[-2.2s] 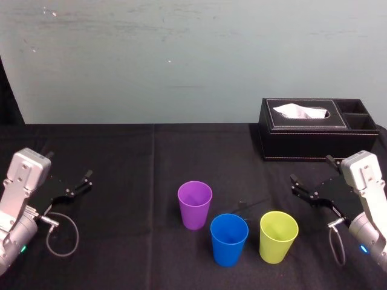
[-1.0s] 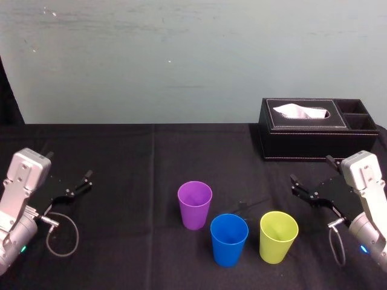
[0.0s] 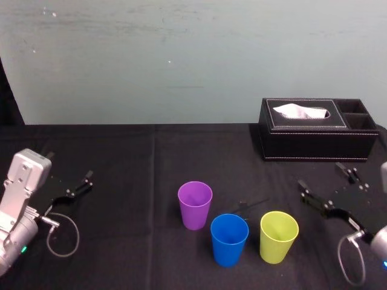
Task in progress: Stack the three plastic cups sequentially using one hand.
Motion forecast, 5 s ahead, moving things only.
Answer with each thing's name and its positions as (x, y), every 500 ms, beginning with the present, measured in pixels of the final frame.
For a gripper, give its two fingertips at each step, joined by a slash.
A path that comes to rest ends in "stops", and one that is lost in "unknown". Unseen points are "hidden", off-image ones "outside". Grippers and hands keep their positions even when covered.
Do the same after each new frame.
lime green plastic cup: (278, 237) (278, 237) (278, 237) (278, 237) (278, 237) (278, 237) (278, 237) (278, 237) (278, 225) (280, 210) (277, 188)
robot's right gripper: (301, 182)/(335, 167) (311, 233)/(344, 213) (288, 266)/(319, 244) (271, 257)/(302, 238) (264, 252)/(295, 234) (258, 247)/(289, 229) (252, 242)/(283, 225) (251, 242)/(282, 225) (254, 240)/(278, 227) (257, 234)/(279, 222) (256, 185)/(278, 175)

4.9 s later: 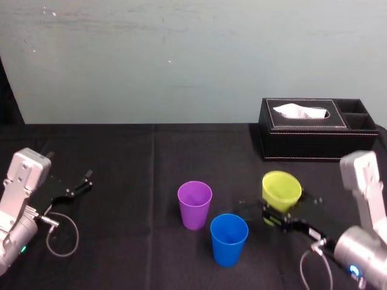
lime green plastic cup: (281, 198) (248, 170) (217, 165) (200, 167) (196, 172) (196, 175) (195, 178) (195, 187) (195, 200) stops
robot's right gripper: (259, 196)/(282, 186) (226, 169)/(247, 159) (192, 163)/(213, 152) (180, 172)/(200, 160) (178, 175)/(198, 163) (178, 179)/(198, 167) (178, 182)/(198, 170) (178, 183)/(197, 171) (175, 185)/(201, 168) (186, 173)/(214, 155) (216, 215)/(244, 195)

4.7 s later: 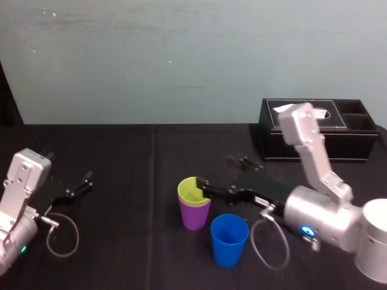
blue plastic cup: (229, 239) (229, 239) (229, 239) (229, 239) (229, 239) (229, 239) (229, 239) (228, 240) (227, 238) (229, 225) (225, 189)
robot's right gripper: (199, 180)/(227, 162) (224, 240)/(253, 218) (229, 261)/(259, 239) (221, 268)/(251, 247) (217, 260)/(248, 240) (213, 252)/(244, 233) (206, 247)/(237, 227) (205, 247)/(236, 227) (209, 244)/(232, 229) (212, 228)/(234, 213) (208, 189)/(229, 175)

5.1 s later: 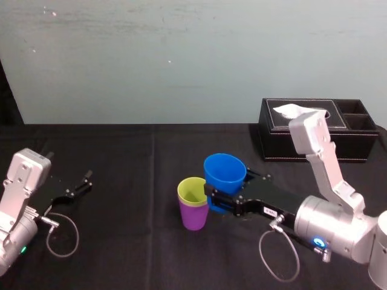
blue plastic cup: (224, 182) (208, 169) (199, 169) (197, 175) (196, 178) (195, 177) (194, 193) (195, 197) stops
robot's right gripper: (205, 185)/(226, 171) (191, 172)/(211, 159) (183, 173)/(203, 160) (181, 178)/(200, 165) (181, 181)/(200, 168) (180, 181)/(199, 167) (177, 184)/(203, 165) (184, 173)/(211, 155) (217, 166)/(249, 152) (243, 190)/(277, 178) (243, 191)/(278, 180)

